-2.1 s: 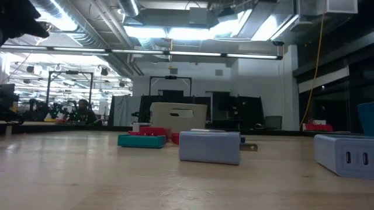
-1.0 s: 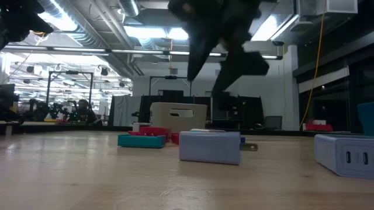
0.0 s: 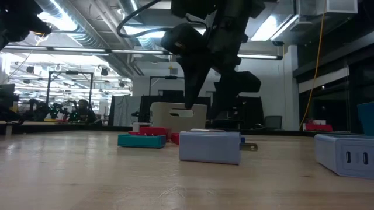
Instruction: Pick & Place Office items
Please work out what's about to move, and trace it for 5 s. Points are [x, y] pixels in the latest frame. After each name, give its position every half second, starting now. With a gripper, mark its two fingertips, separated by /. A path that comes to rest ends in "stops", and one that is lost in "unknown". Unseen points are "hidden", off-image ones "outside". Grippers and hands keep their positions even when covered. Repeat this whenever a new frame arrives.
pale pink charger: [207, 136] [207, 136] [206, 136] [179, 112] [248, 30] hidden hidden hidden hidden hidden hidden
blue plastic block: [233, 139] [247, 137] [256, 139] stops
robot's left gripper: [50, 32]/[40, 13] [48, 33]/[38, 14] [49, 32]/[40, 13] [50, 32]/[40, 13] [51, 31]/[43, 12] [52, 31]/[44, 12] [53, 30]/[45, 11] [50, 31]/[41, 12] [64, 47]/[54, 33] [111, 83]/[119, 74] [143, 109]/[161, 101]
robot's right gripper: [187, 106]/[210, 116] [192, 139]/[217, 146] [191, 139]/[212, 144] [167, 106]/[186, 117] [242, 23]/[258, 36] outside outside outside outside/[282, 10] outside/[265, 12] outside

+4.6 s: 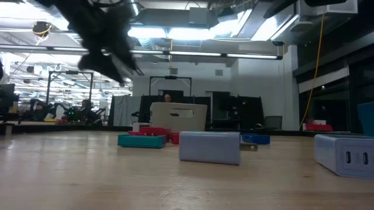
red charger: [155, 134] [155, 134] [155, 134] [157, 134] [159, 134] [161, 134] [187, 108] [253, 58] hidden hidden hidden
robot's left gripper: [125, 83]/[137, 71] [148, 111]/[167, 105] [145, 121]/[167, 118] [147, 127]/[171, 125] [144, 144]/[169, 144] [152, 140]/[169, 139] [159, 116]/[175, 115] [246, 67]/[260, 49] [336, 38]/[350, 7] outside outside
robot's right gripper: outside/[265, 14] outside outside outside outside outside outside outside outside stops

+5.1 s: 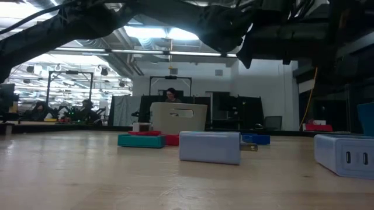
lavender charger with prongs: [210, 148] [210, 148] [210, 148] [210, 148] [210, 148] [210, 148] [213, 148] [217, 148] [227, 147] [230, 144] [217, 141]
robot's left gripper: outside [366, 41]/outside [207, 28]/[204, 14] outside outside outside outside [102, 1]/outside [100, 3]/outside [100, 7]/outside [104, 13]/outside
robot's right gripper: outside outside outside outside outside/[219, 8] [202, 42]/[228, 74] [173, 94]/[198, 111] [172, 112]/[197, 126] [198, 128]/[217, 135] [207, 134]/[222, 134] [187, 109]/[203, 113]

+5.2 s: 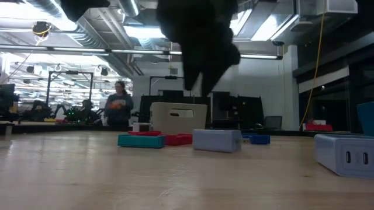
lavender charger with prongs: [217, 141] [217, 141] [217, 141] [217, 140] [217, 140] [216, 139] [214, 138] [214, 135] [212, 135] [209, 137] [219, 117]
robot's left gripper: [109, 4]/outside [108, 5]/outside [106, 7]/outside [107, 8]/outside [103, 20]/outside [103, 21]/outside [104, 7]/outside [105, 8]/outside [102, 13]/outside [102, 17]/outside [99, 23]/outside
robot's right gripper: [187, 87]/[203, 94] [202, 106]/[220, 112] [217, 139]/[233, 139] [218, 138]/[221, 139] [205, 138]/[224, 139] [212, 145]/[227, 146] [199, 117]/[216, 120] [207, 124]/[219, 123] [208, 135]/[220, 132] [201, 147]/[211, 143] [203, 154]/[211, 150]

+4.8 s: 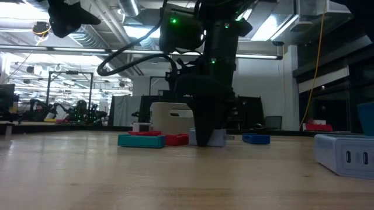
lavender charger with prongs: [208, 138] [236, 85] [264, 33] hidden hidden hidden hidden hidden hidden hidden hidden
lavender four-port charger: [356, 156] [356, 156] [356, 156] [356, 156] [356, 156] [356, 156] [356, 156] [356, 156] [356, 156] [356, 156] [344, 154]
robot's left gripper: [99, 22]/outside [101, 23]/outside [113, 9]/outside [113, 7]/outside [121, 6]/outside [125, 4]/outside [127, 4]/outside [127, 3]/outside [129, 4]/outside [129, 3]/outside outside
robot's right gripper: [203, 155]/[212, 150] [204, 143]/[214, 141] [251, 32]/[266, 44] outside outside outside outside/[315, 4] [267, 76]/[353, 99] [325, 103]/outside [297, 117]/outside [318, 165]/outside

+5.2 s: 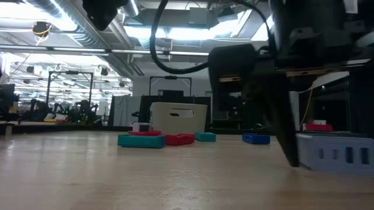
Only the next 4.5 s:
lavender four-port charger: [336, 153] [326, 153] [311, 151] [273, 109] [309, 51] hidden hidden hidden hidden hidden
robot's left gripper: [126, 1]/outside [131, 9]/outside [134, 15]/outside [134, 15]/outside [135, 16]/outside [136, 16]/outside [136, 16]/outside [133, 20]/outside [136, 26]/[129, 1] [137, 28]/[132, 3]
robot's right gripper: [293, 161]/outside [283, 160]/[359, 157] [277, 158]/[325, 157] [244, 127]/[283, 130] [265, 44]/[298, 53] outside outside outside outside outside

